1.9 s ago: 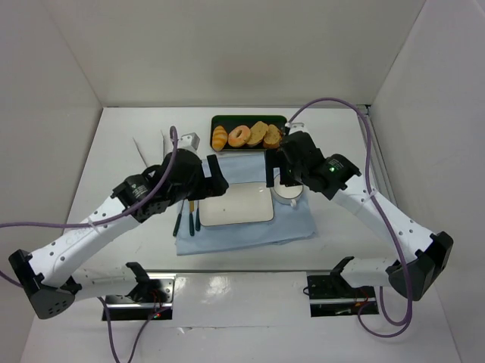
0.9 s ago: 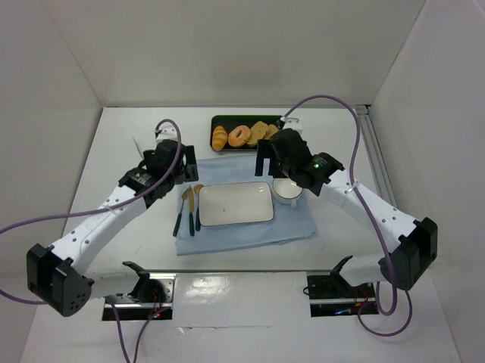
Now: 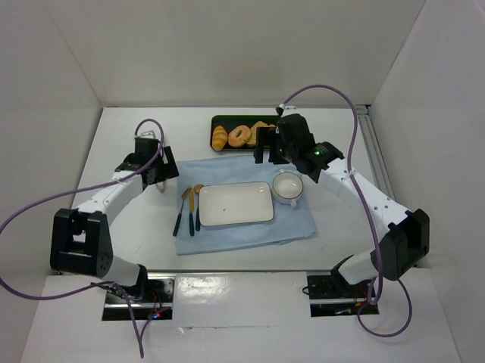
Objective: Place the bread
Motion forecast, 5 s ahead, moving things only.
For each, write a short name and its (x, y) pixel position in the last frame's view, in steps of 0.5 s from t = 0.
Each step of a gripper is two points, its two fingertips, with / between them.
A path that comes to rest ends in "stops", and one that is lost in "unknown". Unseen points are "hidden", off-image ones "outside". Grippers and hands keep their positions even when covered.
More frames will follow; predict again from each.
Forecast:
metal tongs: (155, 161) (155, 161) (155, 161) (157, 161) (160, 159) (171, 149) (215, 148) (212, 146) stops
robot's left gripper: (151, 178)/(173, 172) (152, 178)/(173, 171) (153, 184)/(174, 177) (149, 173)/(168, 165) (154, 167)/(167, 162) (160, 149)/(175, 144) (205, 148)/(221, 147) (203, 139)/(215, 139) (199, 150)/(213, 151) (201, 152)/(215, 153) (205, 153)/(214, 153)
robot's right gripper: (255, 154)/(282, 153) (259, 154)/(285, 153) (266, 154)/(291, 154) (268, 158)/(293, 157) (270, 156)/(295, 156) (269, 160)/(294, 161) (269, 160)/(294, 161) (275, 163)/(299, 166) (276, 159)/(299, 163) stops

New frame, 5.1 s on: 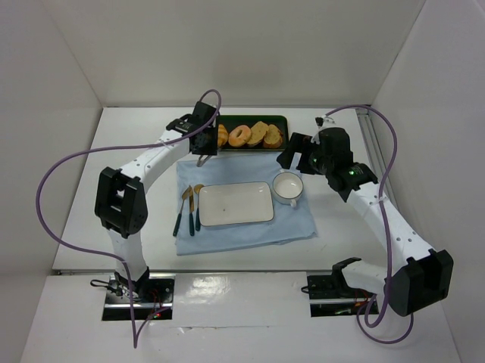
metal tongs: (211, 147) (202, 138) (193, 164) (194, 205) (192, 223) (197, 222) (200, 222) (202, 206) (208, 186) (172, 175) (151, 175)
striped croissant: (221, 136) (214, 121) (209, 141) (213, 180) (208, 205) (216, 206) (218, 208) stops
robot's left gripper: (205, 153)/(214, 153) (197, 142)/(206, 142) (190, 169)/(200, 169) (188, 207)/(198, 206) (187, 225)/(197, 225) (192, 225)/(202, 224) (190, 228)/(207, 227) (189, 219)/(205, 218) (214, 187)/(224, 187) (168, 179)/(177, 175) (149, 181)/(158, 177)
robot's right gripper: (278, 158)/(302, 162) (276, 158)/(299, 163) (271, 142)/(294, 147) (267, 116)/(290, 122) (276, 107)/(299, 115) (279, 107)/(302, 115) (280, 106)/(303, 114) (280, 109)/(303, 117) (285, 120)/(308, 128) (286, 128)/(309, 136) (287, 129)/(310, 136)

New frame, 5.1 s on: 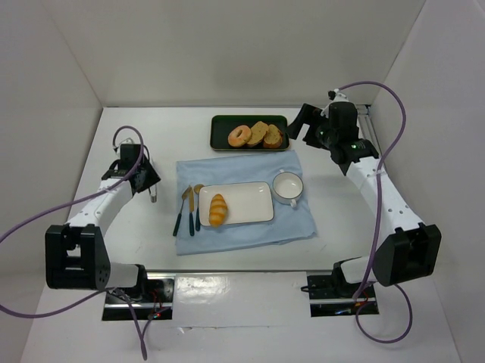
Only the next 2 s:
metal tongs: (149, 177) (149, 191) stops
robot's left gripper: (148, 183)/(156, 179) (146, 193)/(154, 189) (144, 190)/(155, 184) (143, 191)/(155, 185) (136, 190)/(154, 181)

